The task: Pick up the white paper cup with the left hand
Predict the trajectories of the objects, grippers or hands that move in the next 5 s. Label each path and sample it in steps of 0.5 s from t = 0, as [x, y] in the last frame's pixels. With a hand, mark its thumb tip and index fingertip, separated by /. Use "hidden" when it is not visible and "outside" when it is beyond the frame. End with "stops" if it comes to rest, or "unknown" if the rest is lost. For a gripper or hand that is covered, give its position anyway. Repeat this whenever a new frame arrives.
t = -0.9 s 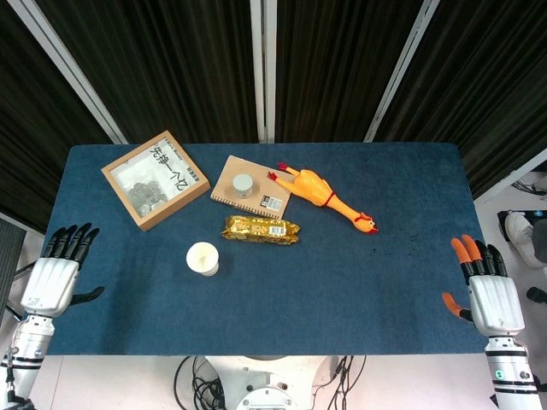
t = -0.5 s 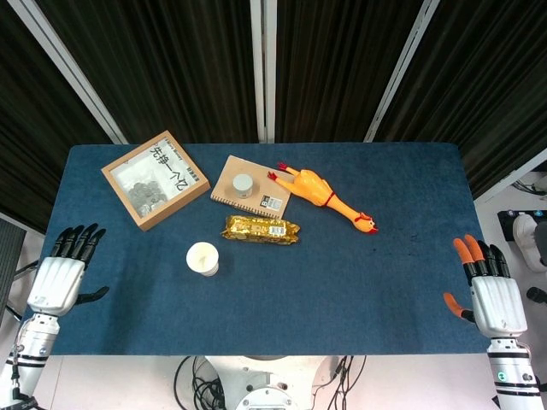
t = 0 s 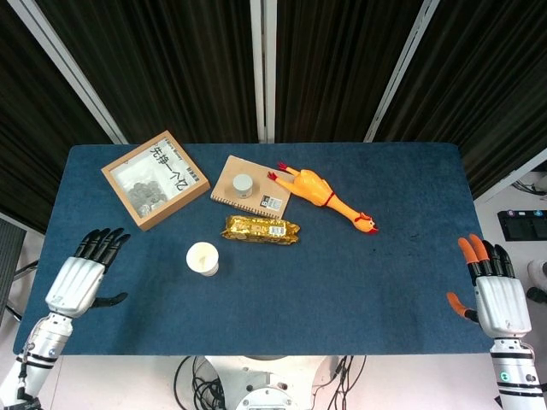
white paper cup: [203, 259] [203, 259] [203, 259] [203, 259] [202, 260] [206, 264] [222, 278] [220, 282] [215, 280] stops
left robot hand: [127, 295]/[129, 235] [173, 290]/[193, 235] [198, 287]/[222, 235] [193, 280]/[217, 235] [196, 278]/[213, 244] [204, 279]/[212, 248] [215, 291]/[222, 261] [214, 301]/[229, 261] [209, 299]/[230, 255] [211, 296]/[233, 260] [216, 295]/[239, 267]

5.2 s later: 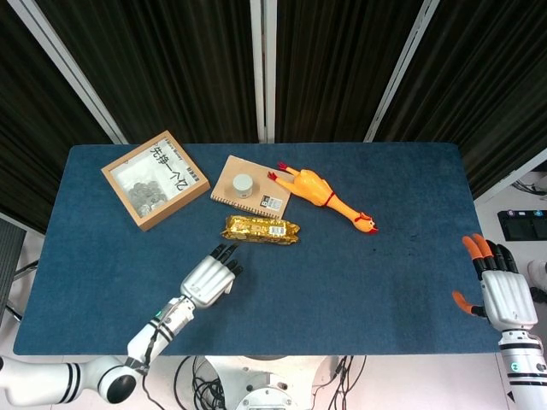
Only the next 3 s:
white paper cup: [213, 279] [212, 279] [231, 273] [220, 271] [215, 275] [210, 278] [197, 278]
left robot hand: [218, 295]/[242, 269] [220, 292]/[240, 267] [235, 290]/[248, 260] [227, 284]/[230, 255] [223, 288]/[226, 259] [218, 290]/[221, 257] [213, 287]/[217, 242]

